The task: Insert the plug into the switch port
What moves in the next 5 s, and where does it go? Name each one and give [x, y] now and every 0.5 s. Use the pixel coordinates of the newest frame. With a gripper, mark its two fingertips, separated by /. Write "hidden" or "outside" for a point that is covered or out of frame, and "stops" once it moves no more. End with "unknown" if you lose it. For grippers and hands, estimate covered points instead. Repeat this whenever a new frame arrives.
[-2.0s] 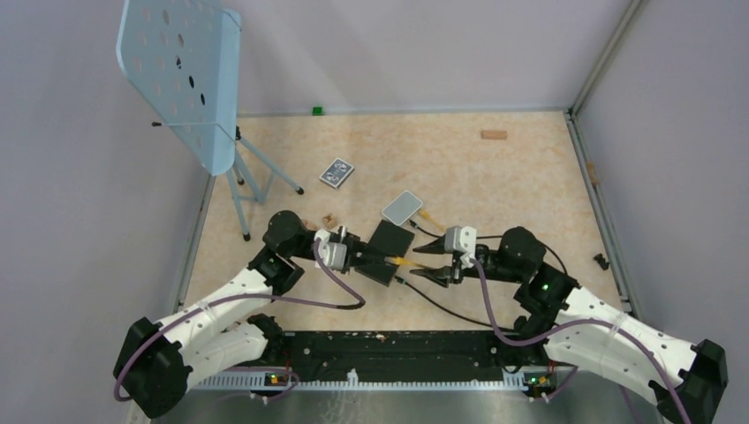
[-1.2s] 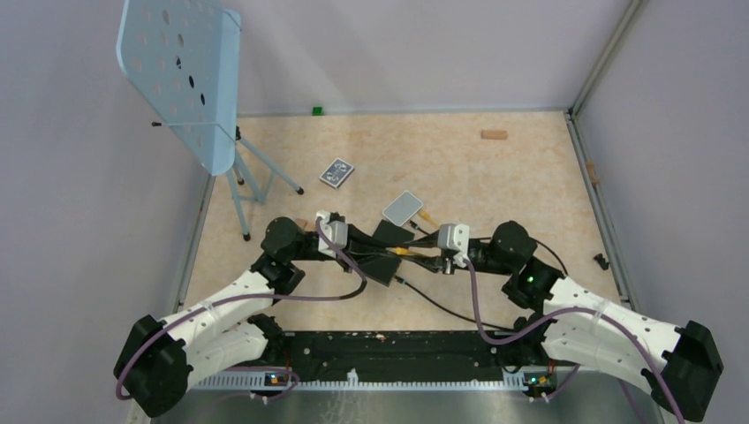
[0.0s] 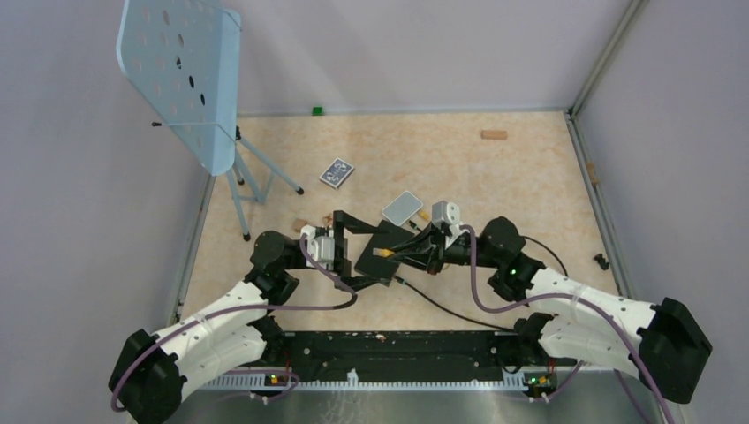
yellow cable with plugs: [421, 241] [419, 238] [418, 238] [435, 241] [447, 246] stops
robot's left gripper: [390, 233]/[391, 276] [390, 234]/[390, 275] [390, 235]/[390, 274] [375, 217]/[391, 243] [357, 239]/[377, 240] [364, 240]/[381, 242] [368, 243]/[383, 245] [370, 242]/[385, 245] stops
robot's right gripper: [388, 252]/[388, 251] [387, 243]/[387, 241] [386, 240]/[386, 239] [408, 243]/[409, 242] [422, 262]/[423, 261] [420, 265]/[421, 265] [417, 264]/[418, 263] stops

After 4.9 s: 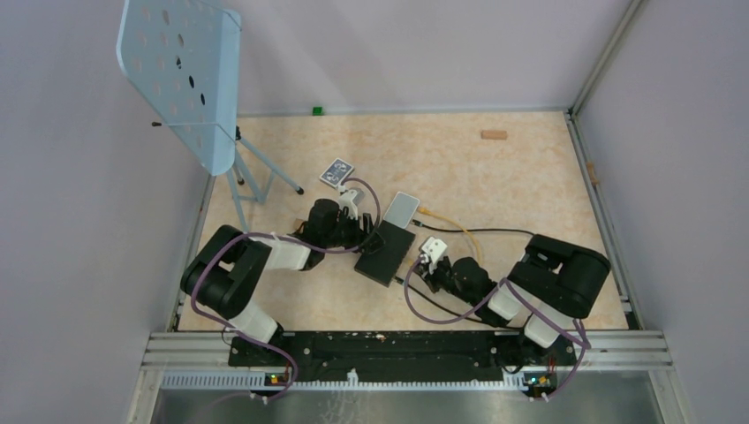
black network switch: [385, 252] [385, 252] [385, 252] [385, 252] [385, 252] [385, 252] [385, 251] [383, 249] [383, 244] [384, 237] [385, 235]
small light grey box: [400, 210] [400, 210] [400, 210] [400, 210] [400, 210] [400, 210] [401, 209] [403, 207] [405, 203] [407, 198] [408, 197]
robot's left gripper: [373, 240]/[387, 243] [374, 240]/[387, 244] [374, 240]/[387, 244] [374, 240]/[387, 244] [375, 240]/[388, 244] [374, 242]/[386, 245] [373, 242]/[384, 245] [373, 238]/[386, 242] [372, 231]/[396, 239] [351, 210]/[379, 216] [331, 237]/[360, 241]
robot's right gripper: [412, 265]/[413, 264] [413, 264]/[414, 263] [412, 263]/[413, 262] [411, 262]/[412, 262] [411, 263]/[411, 262] [409, 263]/[410, 262] [405, 259]/[406, 258] [404, 256]/[405, 255] [408, 257]/[409, 256] [405, 244]/[413, 236] [410, 238]/[437, 227]

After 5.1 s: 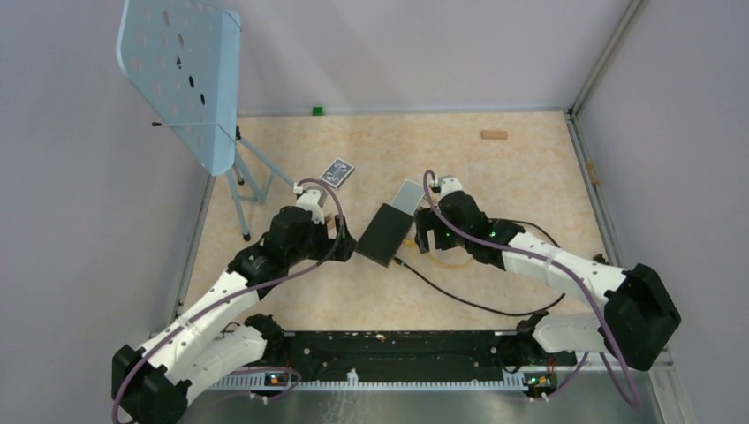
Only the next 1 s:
robot's left gripper: [326, 240]/[356, 243] [309, 238]/[339, 241] [301, 236]/[331, 241]
robot's right gripper: [417, 239]/[446, 231] [447, 248]/[477, 248] [485, 244]/[514, 245]

